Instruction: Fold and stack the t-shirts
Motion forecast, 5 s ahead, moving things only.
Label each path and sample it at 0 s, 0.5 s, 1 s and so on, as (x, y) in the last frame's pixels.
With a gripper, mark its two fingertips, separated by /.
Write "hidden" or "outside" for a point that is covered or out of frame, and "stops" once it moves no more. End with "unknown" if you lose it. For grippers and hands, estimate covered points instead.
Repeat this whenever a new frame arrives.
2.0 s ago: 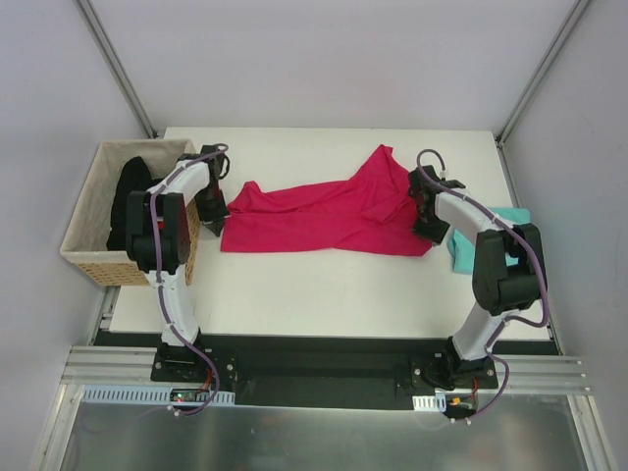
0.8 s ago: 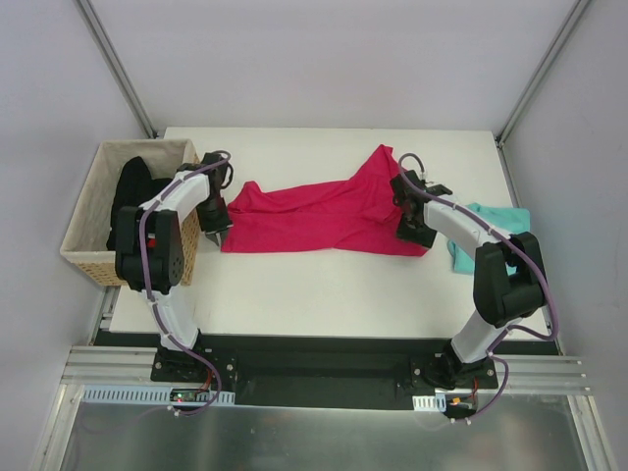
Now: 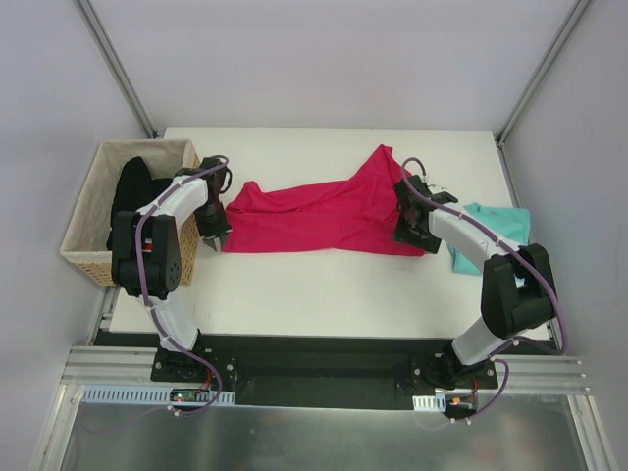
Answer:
robot's right gripper: (404, 244)/(426, 251) (403, 243)/(426, 250) (403, 241)/(425, 248) (403, 240)/(426, 247) (404, 241)/(426, 248) (404, 258)/(426, 265) (402, 257)/(424, 263) (409, 251)/(424, 256) (415, 253)/(415, 253) (421, 254)/(421, 254) (429, 257)/(429, 257)

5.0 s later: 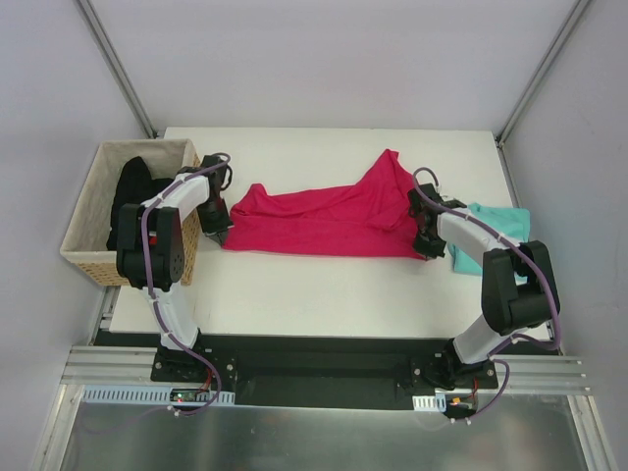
robot's left gripper: (219, 243)/(220, 243) (218, 243)/(219, 243) (217, 243)/(220, 243) (214, 244)/(220, 243) (213, 228)/(221, 226) (218, 198)/(226, 195) (232, 187)/(244, 184) (240, 204)/(246, 202) (239, 199)/(245, 197) (251, 220)/(256, 220) (253, 222)/(254, 222)
robot's right gripper: (429, 257)/(429, 257) (423, 256)/(439, 261) (423, 255)/(439, 260) (425, 243)/(441, 248) (423, 230)/(439, 235) (415, 204)/(431, 207) (402, 200)/(418, 202) (405, 207)/(405, 207) (384, 226)/(384, 226) (375, 230)/(375, 230) (371, 233)/(371, 233)

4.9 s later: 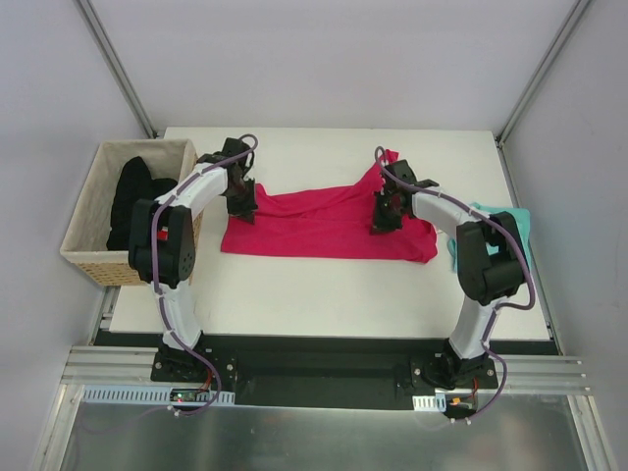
red t-shirt: (343, 219) (343, 219) (343, 219) (343, 220) (342, 223) (340, 227) (338, 232) stops
robot's left gripper: (253, 222)/(254, 222) (253, 227)/(254, 227) (253, 233)/(254, 233) (251, 239)/(252, 239) (249, 243)/(250, 243) (247, 249)/(248, 249) (243, 256)/(245, 256) (241, 261)/(242, 261) (240, 262)/(241, 262) (240, 256)/(242, 256) (237, 234)/(250, 233)
robot's right gripper: (371, 233)/(371, 233) (369, 232)/(369, 232) (369, 237)/(369, 237) (370, 243)/(370, 243) (371, 246)/(371, 246) (372, 254)/(372, 254) (368, 262)/(368, 262) (364, 269)/(364, 269) (359, 262)/(359, 262) (362, 257)/(362, 257) (358, 229)/(372, 232)

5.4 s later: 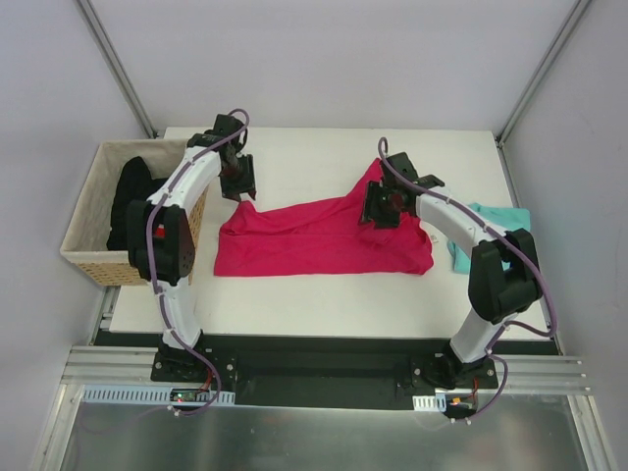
robot's left gripper: (241, 199)/(253, 197) (237, 203)/(247, 201) (236, 207)/(244, 206) (236, 212)/(244, 210) (235, 211)/(244, 209) (240, 208)/(241, 208) (234, 201)/(235, 200) (229, 189)/(230, 189) (230, 190)/(231, 189) (226, 192)/(235, 189) (230, 203)/(231, 203)
robot's right gripper: (360, 224)/(374, 227) (364, 224)/(378, 227) (365, 225)/(379, 228) (367, 227)/(381, 230) (371, 228)/(385, 231) (373, 230)/(387, 233) (374, 230)/(387, 233) (374, 229)/(387, 232) (374, 228)/(387, 231) (378, 225)/(387, 227) (384, 232)/(384, 232)

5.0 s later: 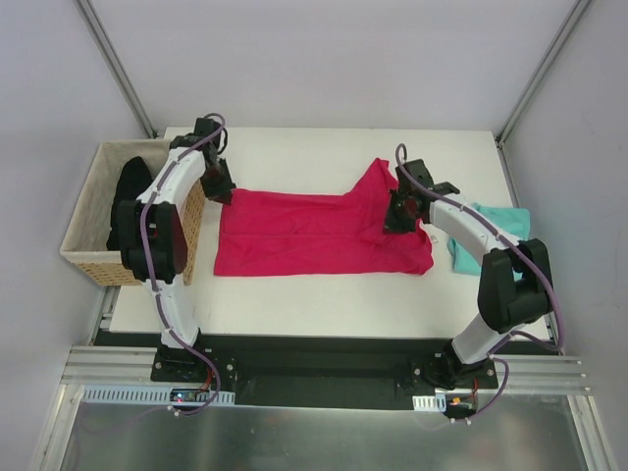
robot's left gripper: (230, 203)/(231, 203) (241, 247)/(242, 247) (240, 241)/(241, 241) (241, 236)/(242, 236) (242, 234)/(243, 234) stops
robot's right gripper: (384, 232)/(384, 232) (385, 255)/(385, 255) (383, 247)/(383, 247) (385, 242)/(385, 242) (388, 245)/(388, 245) (386, 244)/(386, 244) (384, 241)/(384, 241) (381, 237)/(381, 237) (377, 225)/(377, 225) (374, 207)/(374, 207) (382, 219)/(392, 221)

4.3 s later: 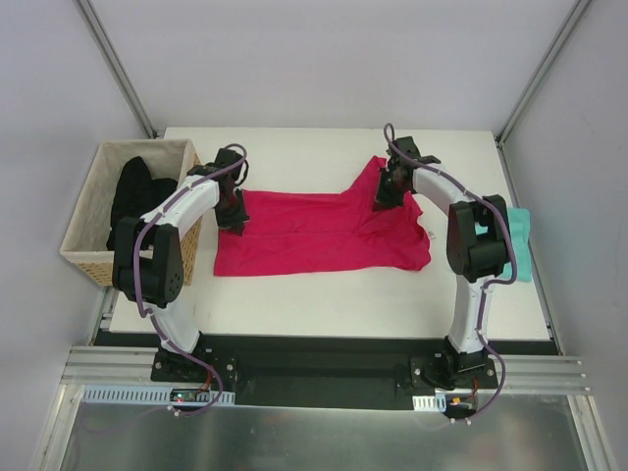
robot's left gripper: (240, 233)/(241, 233) (241, 232)/(242, 232) (241, 231)/(242, 231) (241, 231)/(242, 231) (241, 231)/(242, 231) (242, 230)/(243, 230) (242, 230)/(243, 230) (242, 230)/(243, 230) (241, 233)/(242, 233) (238, 254)/(239, 254) (235, 258)/(237, 258)
robot's right gripper: (374, 209)/(374, 209) (378, 216)/(388, 218) (379, 224)/(384, 225) (375, 237)/(382, 238) (376, 236)/(380, 237) (376, 228)/(376, 228) (365, 211)/(373, 212) (369, 211)/(381, 212) (392, 212)/(401, 213) (397, 241)/(406, 244) (399, 246)/(401, 246)

